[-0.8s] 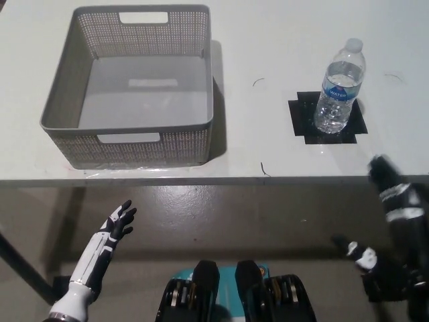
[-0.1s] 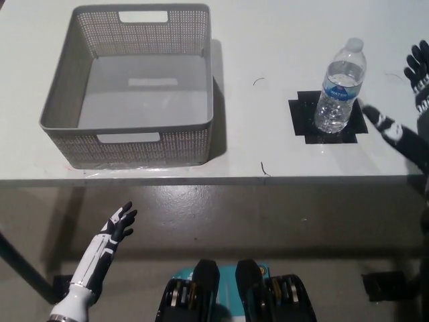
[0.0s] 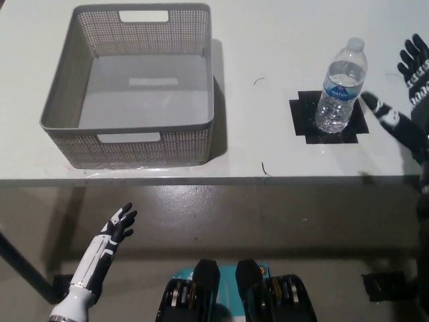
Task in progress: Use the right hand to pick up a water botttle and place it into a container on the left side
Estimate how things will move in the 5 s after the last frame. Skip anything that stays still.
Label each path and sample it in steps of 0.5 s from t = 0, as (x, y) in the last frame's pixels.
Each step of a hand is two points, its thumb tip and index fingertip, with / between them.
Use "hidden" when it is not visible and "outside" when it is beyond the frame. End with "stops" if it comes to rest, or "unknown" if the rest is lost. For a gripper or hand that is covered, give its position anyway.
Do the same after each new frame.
clear water bottle with blue label: (340, 89) (340, 89) (339, 88) (339, 80) (312, 38) (241, 4) (166, 25) (148, 61) (137, 91) (135, 97) (135, 97)
left robot hand: (122, 211)/(131, 203) (122, 212)/(131, 205) (124, 213)/(133, 205) (126, 213)/(136, 206) (129, 213)/(138, 206) (131, 214)/(140, 207) (133, 212)/(143, 204) (138, 206)/(149, 198) (146, 202)/(157, 196) (147, 204)/(158, 197) (147, 212)/(157, 205)
right robot hand: (363, 95)/(416, 35) (337, 82)/(378, 47) (322, 90)/(356, 69) (320, 87)/(348, 73) (296, 41)/(326, 35) (225, 4)/(258, 0) (148, 28)/(174, 10) (131, 69)/(153, 29) (127, 86)/(149, 28) (146, 52)/(186, 5) (217, 137)/(251, 75)

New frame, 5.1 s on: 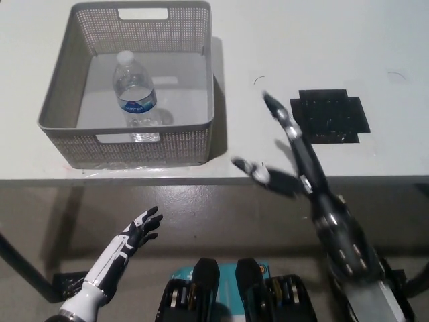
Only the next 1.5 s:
left robot hand: (147, 213)/(157, 207) (141, 214)/(151, 207) (137, 213)/(147, 206) (136, 213)/(146, 205)
right robot hand: (233, 161)/(265, 94) (276, 221)/(305, 157) (302, 253)/(330, 193) (302, 249)/(329, 190)

